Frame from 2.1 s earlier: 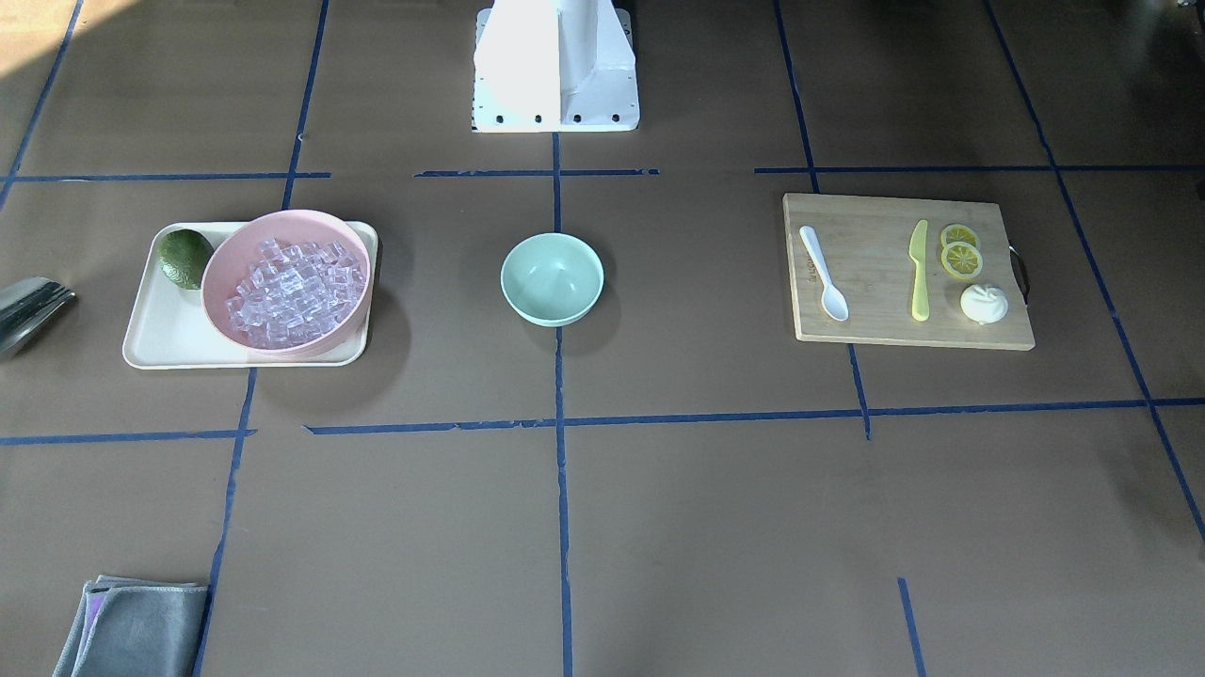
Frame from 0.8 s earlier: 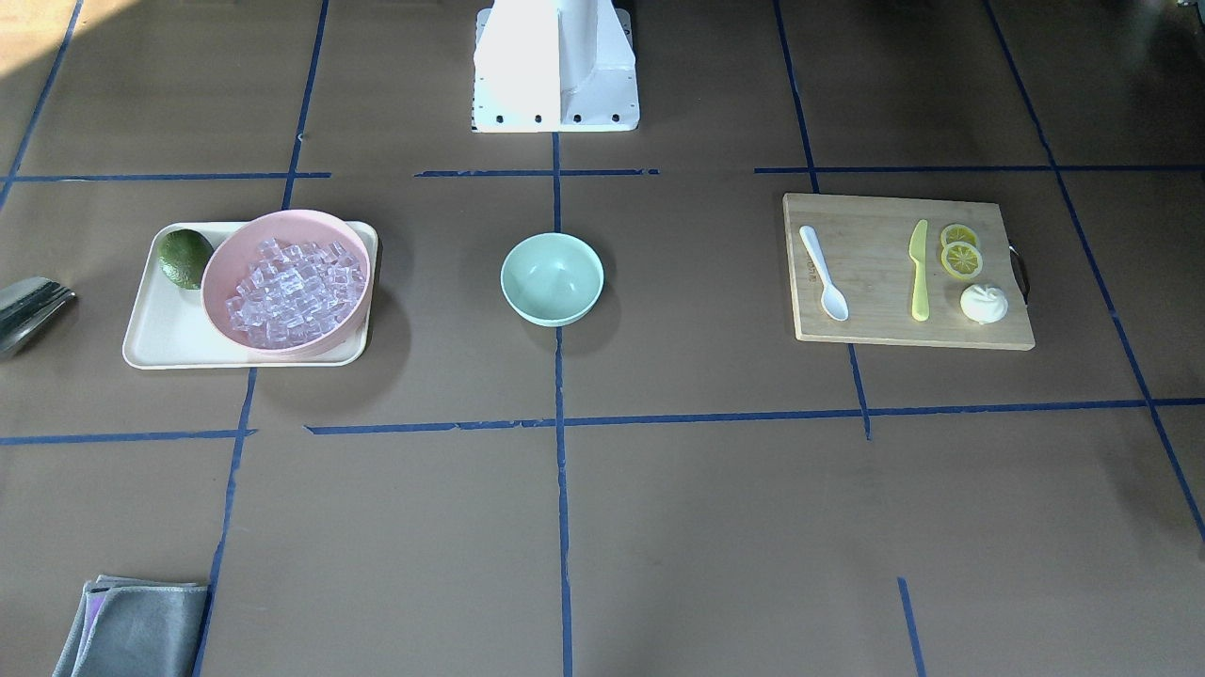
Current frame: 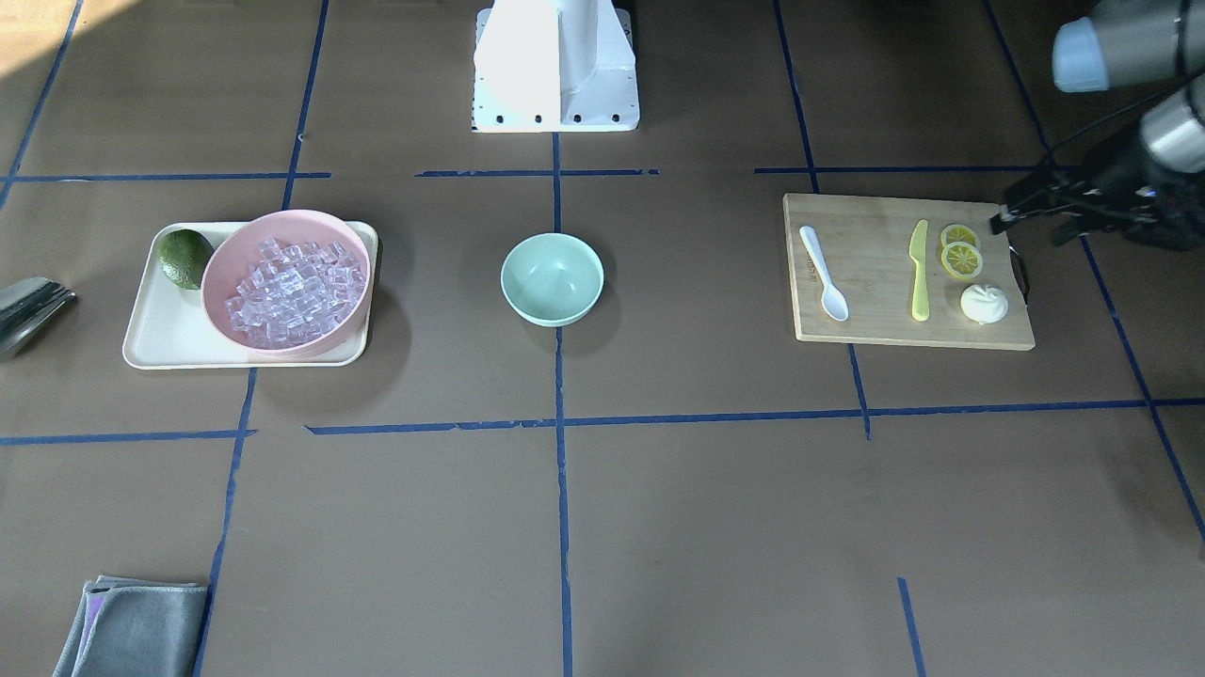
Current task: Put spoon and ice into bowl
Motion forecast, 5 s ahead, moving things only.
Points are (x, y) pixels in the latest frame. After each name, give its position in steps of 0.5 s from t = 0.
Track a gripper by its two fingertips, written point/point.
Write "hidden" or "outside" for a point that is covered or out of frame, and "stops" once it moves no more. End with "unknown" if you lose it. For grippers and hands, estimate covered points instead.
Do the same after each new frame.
white plastic spoon: (825, 275) (825, 275) (825, 275) (825, 275) (825, 275) (825, 275) (821, 273) (792, 261) (729, 259) (655, 261) (580, 263)
robot's left gripper: (1052, 241)/(994, 230) (902, 250)/(844, 252) (861, 254)/(803, 257) (851, 260)/(796, 264) (847, 263)/(797, 266) (842, 268)/(795, 271) (825, 272)/(809, 273) (801, 256)/(790, 256) (691, 243)/(678, 242) (590, 250)/(579, 249) (566, 246)/(553, 243)

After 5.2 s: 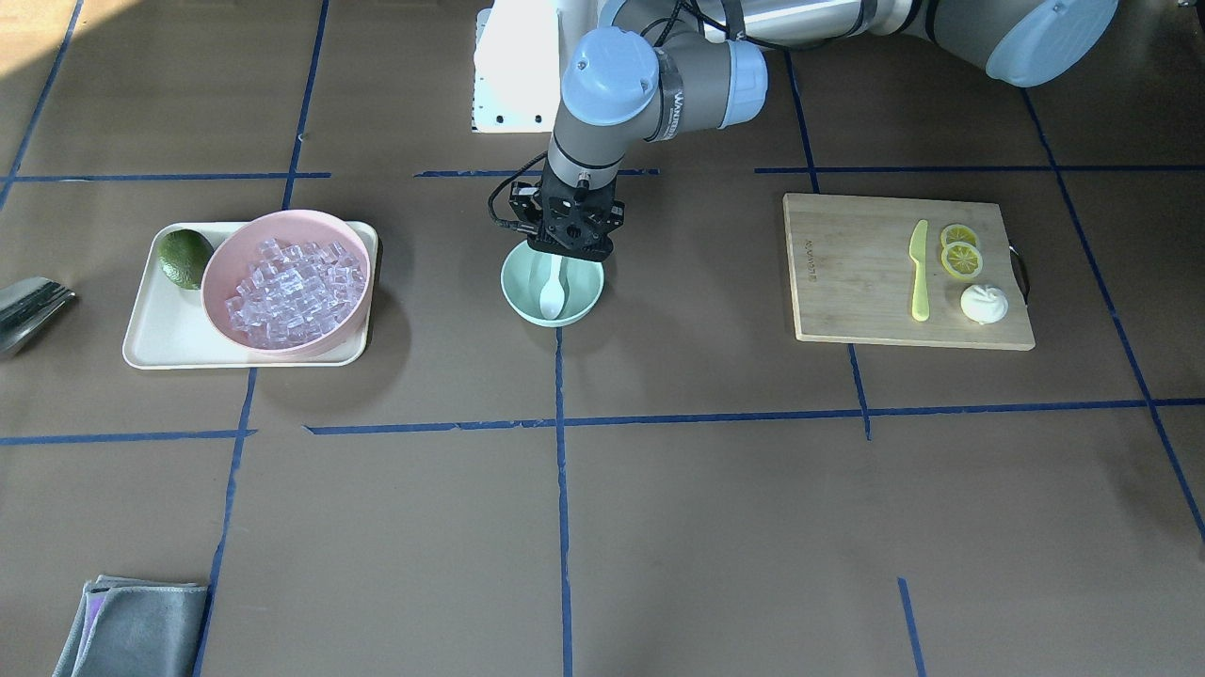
clear ice cube: (296, 278) (296, 278) (296, 278) (296, 278) (296, 278) (296, 278) (296, 278) (296, 278) (296, 278) (331, 276) (431, 268)
robot's left gripper: (564, 246)/(546, 242) (591, 253)/(541, 243) (678, 240)/(628, 231) (730, 228)/(679, 219) (732, 228)/(681, 220) (732, 227)/(680, 218) (732, 227)/(679, 218) (732, 227)/(679, 218) (733, 227)/(680, 218) (734, 224)/(680, 214) (766, 222)/(708, 212)
robot's right gripper: outside outside (173, 259)/(105, 265) (298, 274)/(230, 275) (323, 273)/(256, 275) (329, 273)/(266, 275) (327, 277)/(272, 278) (322, 281)/(278, 282) (311, 284)/(289, 285) (327, 273)/(307, 275) (468, 248)/(448, 249)

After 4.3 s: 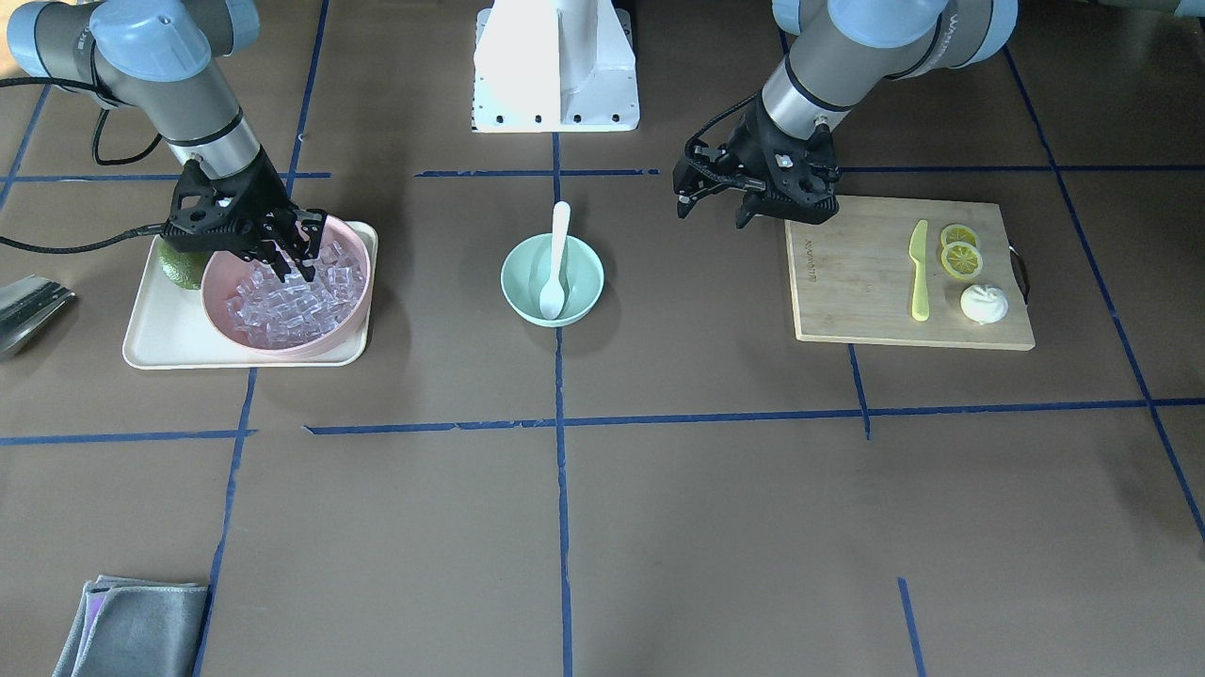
clear ice cube: (296, 278) (396, 271) (496, 263) (547, 264) (545, 274) (543, 287) (541, 301) stops
robot's left gripper: (733, 226)/(680, 217) (746, 221)/(692, 211) (790, 228)/(731, 219) (801, 229)/(741, 221) (802, 228)/(742, 220) (811, 228)/(748, 220) (952, 243)/(882, 233) outside/(1135, 255) outside outside outside
robot's right gripper: (313, 280)/(293, 281) (409, 258)/(390, 260) (546, 253)/(526, 253) (564, 268)/(544, 267) (562, 272)/(541, 270) (563, 258)/(502, 255) (391, 248)/(321, 248) (138, 244)/(63, 254) outside outside outside

